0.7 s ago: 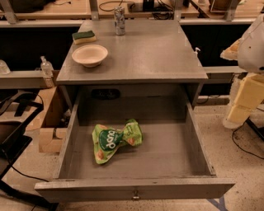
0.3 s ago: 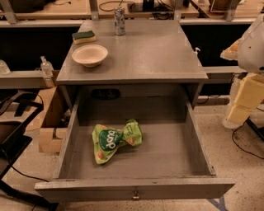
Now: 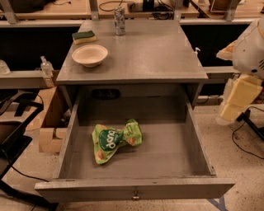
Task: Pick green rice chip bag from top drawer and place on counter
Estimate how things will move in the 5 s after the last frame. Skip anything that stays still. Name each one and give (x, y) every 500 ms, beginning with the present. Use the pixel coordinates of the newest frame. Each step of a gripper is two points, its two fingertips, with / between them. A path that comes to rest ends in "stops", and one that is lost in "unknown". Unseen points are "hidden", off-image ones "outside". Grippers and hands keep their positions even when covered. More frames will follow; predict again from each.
robot gripper: (222, 122)/(217, 55) (198, 123)/(196, 64) (185, 121)/(185, 66) (178, 118)/(179, 64) (162, 126)/(162, 76) (143, 141)/(141, 95) (133, 152)/(130, 106) (126, 155)/(122, 114) (119, 153)/(116, 122) (114, 151)/(112, 128) (113, 148)/(112, 128)

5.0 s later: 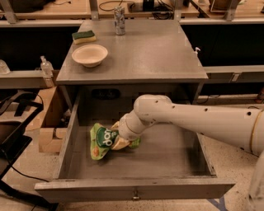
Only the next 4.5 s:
green rice chip bag: (113, 139) (117, 129) (121, 115) (134, 77) (143, 54) (147, 43) (156, 40) (168, 34) (166, 32) (159, 33)
robot gripper: (113, 148)/(112, 128) (117, 137)/(116, 117) (122, 123)/(119, 100) (132, 86)/(130, 61) (139, 63)/(139, 39) (143, 53)/(144, 30) (151, 49)/(152, 28) (163, 42)/(164, 24) (161, 38)/(163, 23) (155, 38)/(158, 23)

